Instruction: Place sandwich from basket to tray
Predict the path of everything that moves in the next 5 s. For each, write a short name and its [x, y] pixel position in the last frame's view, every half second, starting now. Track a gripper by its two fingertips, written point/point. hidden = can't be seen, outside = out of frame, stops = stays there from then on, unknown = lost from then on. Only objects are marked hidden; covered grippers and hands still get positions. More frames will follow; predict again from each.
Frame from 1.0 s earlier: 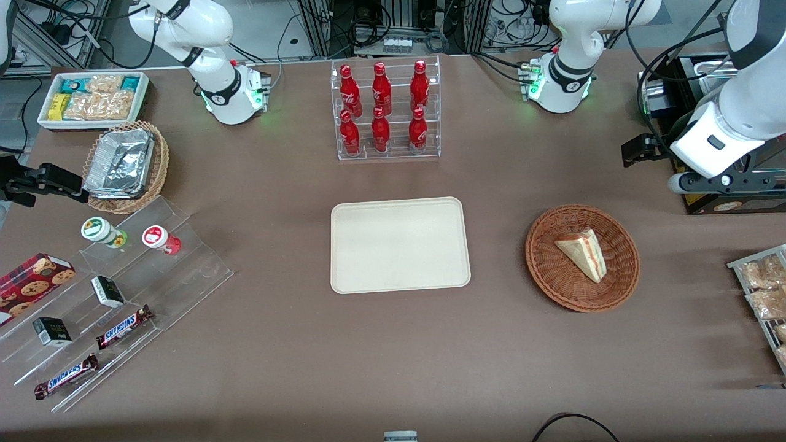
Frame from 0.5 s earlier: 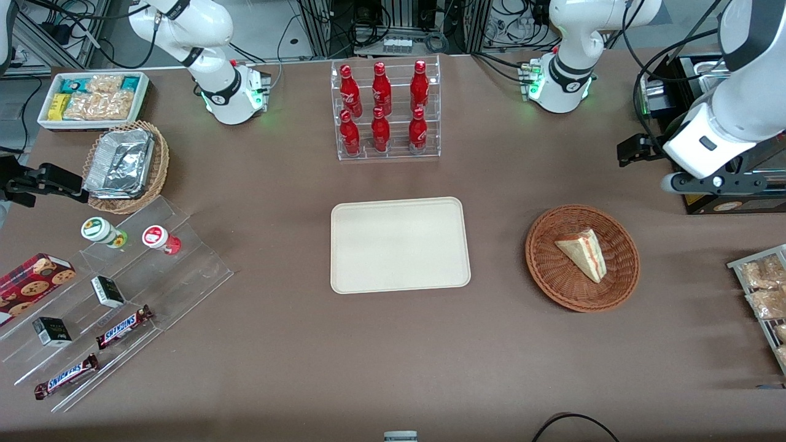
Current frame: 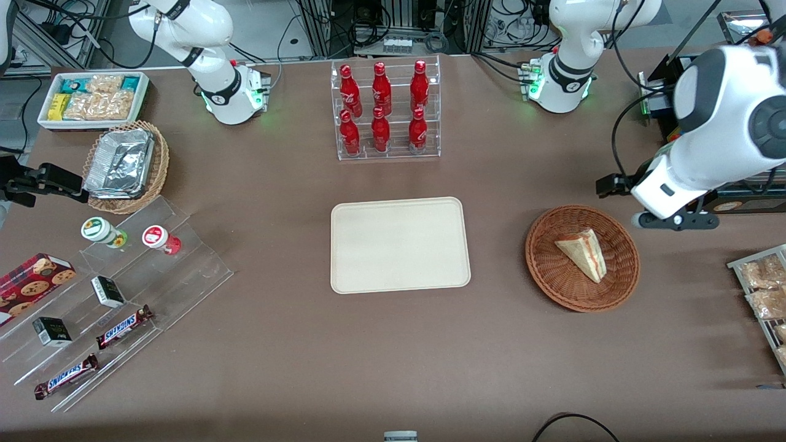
triangular sandwich: [583, 253] [583, 253] [583, 253] [583, 253] [583, 253] [583, 253] [579, 250] [556, 245] [500, 244] [450, 244] [417, 243]
gripper: [602, 194]/[646, 194] [593, 217]/[631, 214] [589, 234]/[618, 216] [581, 250]/[605, 229] [576, 254]/[599, 233] [576, 252]/[589, 240] [579, 244]/[584, 240] [555, 234]/[560, 232] [495, 229]/[500, 228] [443, 232]/[449, 231] [407, 226]/[412, 226]

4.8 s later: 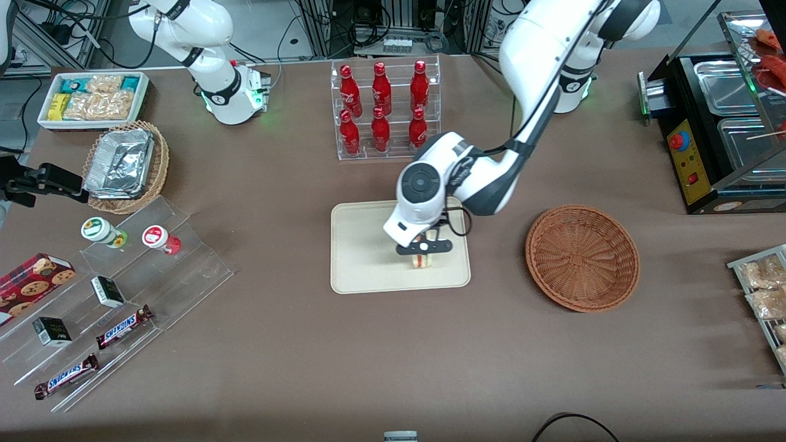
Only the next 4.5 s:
triangular sandwich: [421, 243] [410, 242] [402, 242] stops
gripper: [419, 229]/[424, 228] [401, 226]/[406, 226] [399, 231]/[405, 230] [388, 233]/[411, 230] [386, 228]/[421, 223] [413, 227]/[452, 225] [475, 234]/[516, 231] [551, 234]/[595, 234] [592, 211]/[637, 210] [606, 173]/[653, 171]

